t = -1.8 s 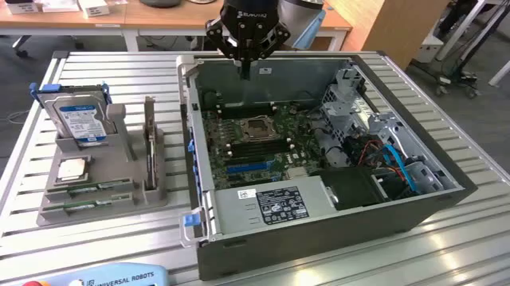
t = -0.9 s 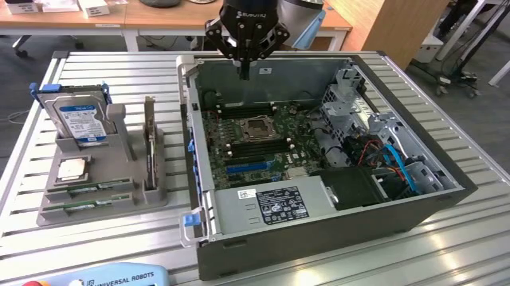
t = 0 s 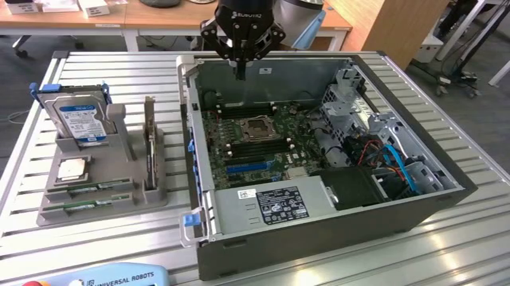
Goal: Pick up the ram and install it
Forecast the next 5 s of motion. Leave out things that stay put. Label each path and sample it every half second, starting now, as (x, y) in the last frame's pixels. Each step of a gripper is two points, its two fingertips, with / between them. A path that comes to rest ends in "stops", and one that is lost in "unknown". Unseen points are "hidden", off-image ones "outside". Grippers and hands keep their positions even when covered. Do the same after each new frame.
gripper: (239, 77)/(239, 77) (236, 77)/(236, 77) (232, 78)/(232, 78) (226, 78)/(226, 78) (220, 78)/(219, 78) (212, 79)/(212, 79) (204, 79)/(204, 79) (196, 80)/(196, 80) (186, 81)/(186, 81) (177, 81)/(176, 81) (167, 82)/(167, 82)

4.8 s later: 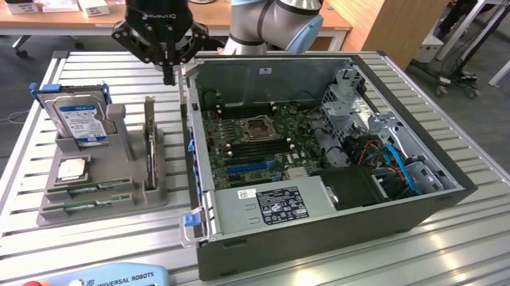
gripper: (171, 82)/(171, 82) (161, 82)/(161, 82) (151, 83)/(151, 83) (142, 84)/(141, 84) (133, 84)/(132, 84) (123, 85)/(123, 85) (113, 86)/(113, 86) (103, 86)/(103, 86) (94, 87)/(93, 87) (85, 87)/(84, 87) (82, 88)/(82, 88)

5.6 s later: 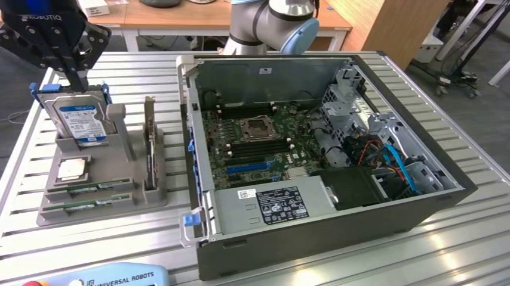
gripper: (82, 88)/(82, 88) (82, 89)/(81, 89) (81, 92)/(81, 92) (80, 95)/(80, 95) (79, 99)/(79, 99) stops

